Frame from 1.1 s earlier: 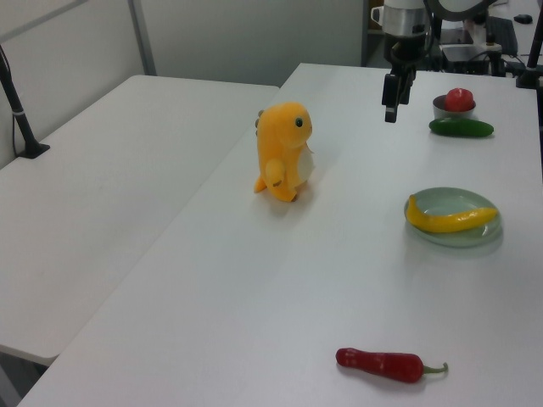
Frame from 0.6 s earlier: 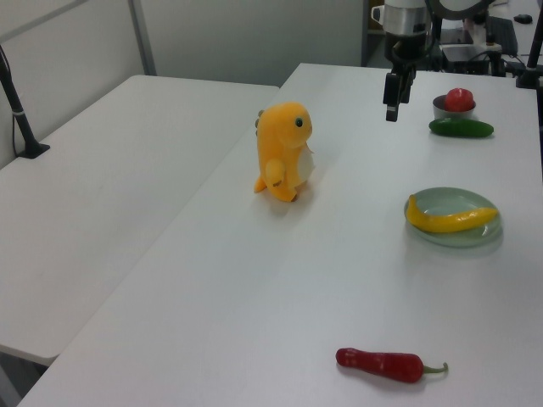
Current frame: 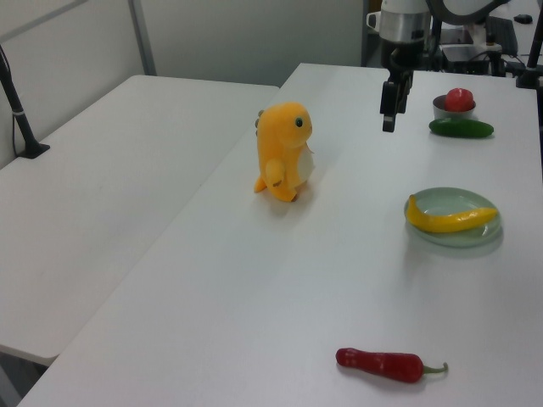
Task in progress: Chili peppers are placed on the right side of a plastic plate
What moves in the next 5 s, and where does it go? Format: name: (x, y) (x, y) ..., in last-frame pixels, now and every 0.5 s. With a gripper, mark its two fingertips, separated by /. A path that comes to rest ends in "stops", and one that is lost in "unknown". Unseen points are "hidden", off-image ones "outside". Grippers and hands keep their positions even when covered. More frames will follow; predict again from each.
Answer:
red chili pepper: (388, 365) (388, 365) (388, 365) (388, 365) (388, 365) (388, 365) (389, 367) (380, 352) (363, 315) (361, 252) (373, 198)
gripper: (400, 115)/(389, 133) (403, 150)/(391, 171) (410, 197)/(400, 223) (393, 255)/(381, 282) (407, 301)/(399, 336) (411, 335)/(404, 377) (399, 349)/(390, 390) (391, 362)/(387, 380) (366, 313)/(359, 327) (364, 250)/(359, 262) (376, 197)/(371, 208)

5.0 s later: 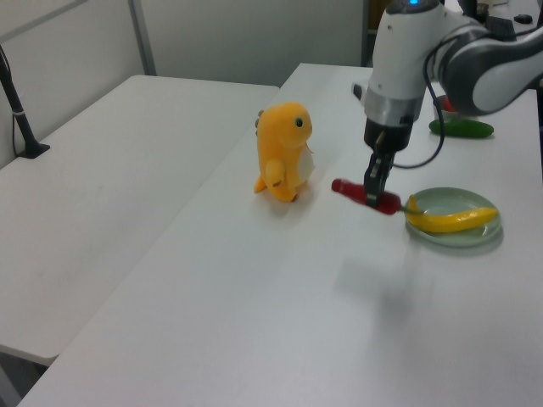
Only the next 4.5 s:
red chili pepper: (373, 198) (402, 162) (427, 150) (441, 154) (446, 165) (448, 177) (449, 184) stops
gripper: (377, 196)/(372, 207) (407, 157)/(403, 168) (431, 145)/(429, 155) (446, 146)/(445, 155) (448, 162)/(449, 171) (450, 169)/(451, 184) (441, 158)/(441, 178) (415, 113)/(401, 130) (397, 97)/(376, 111) (394, 105)/(374, 120)

